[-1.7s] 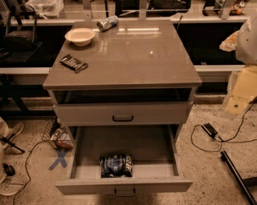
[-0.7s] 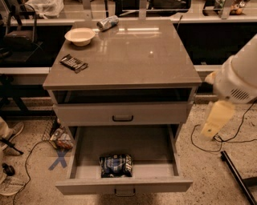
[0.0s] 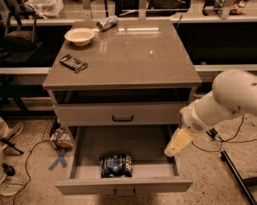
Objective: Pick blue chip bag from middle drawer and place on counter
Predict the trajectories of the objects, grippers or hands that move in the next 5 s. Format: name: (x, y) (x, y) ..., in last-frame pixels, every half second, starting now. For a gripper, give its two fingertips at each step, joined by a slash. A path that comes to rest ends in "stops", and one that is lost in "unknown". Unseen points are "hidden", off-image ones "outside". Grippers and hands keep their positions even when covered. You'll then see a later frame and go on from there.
robot gripper: (167, 155)/(180, 112) (166, 155)/(180, 113) (160, 158)/(174, 120) (152, 164)/(166, 130) (143, 166)/(156, 136) (134, 168)/(147, 140) (130, 171)/(142, 144) (126, 174)/(137, 147) (122, 174)/(131, 147) (120, 172)/(127, 147) (117, 171)/(122, 147)

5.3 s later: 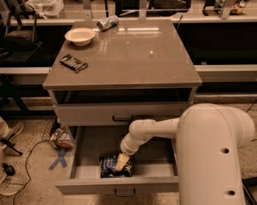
blue chip bag: (116, 166) (117, 162) (123, 158) (134, 155) (141, 154) (146, 153) (154, 148) (164, 142) (170, 136) (169, 109) (170, 93)
robot gripper: (117, 170)/(121, 150) (119, 165)/(122, 153) (126, 161)/(129, 151) (137, 158)/(140, 146) (144, 158)/(147, 146) (149, 157)/(153, 145) (158, 153)/(163, 140) (169, 149)/(173, 135) (176, 143)/(180, 128) (176, 115)/(180, 98) (177, 100)/(181, 82)

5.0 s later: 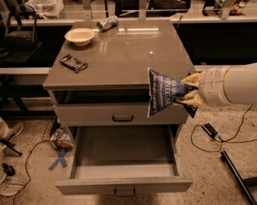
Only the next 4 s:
blue chip bag: (170, 93) (169, 89) (170, 74) (168, 47) (157, 34) (152, 32) (146, 30) (142, 42) (142, 42)
robot gripper: (177, 100)/(181, 82) (176, 96)/(181, 78) (177, 81)/(182, 64) (172, 54)/(178, 38) (162, 40)/(168, 25) (157, 37)/(163, 23) (151, 35)/(157, 21) (149, 44)/(157, 20) (151, 52)/(165, 14)

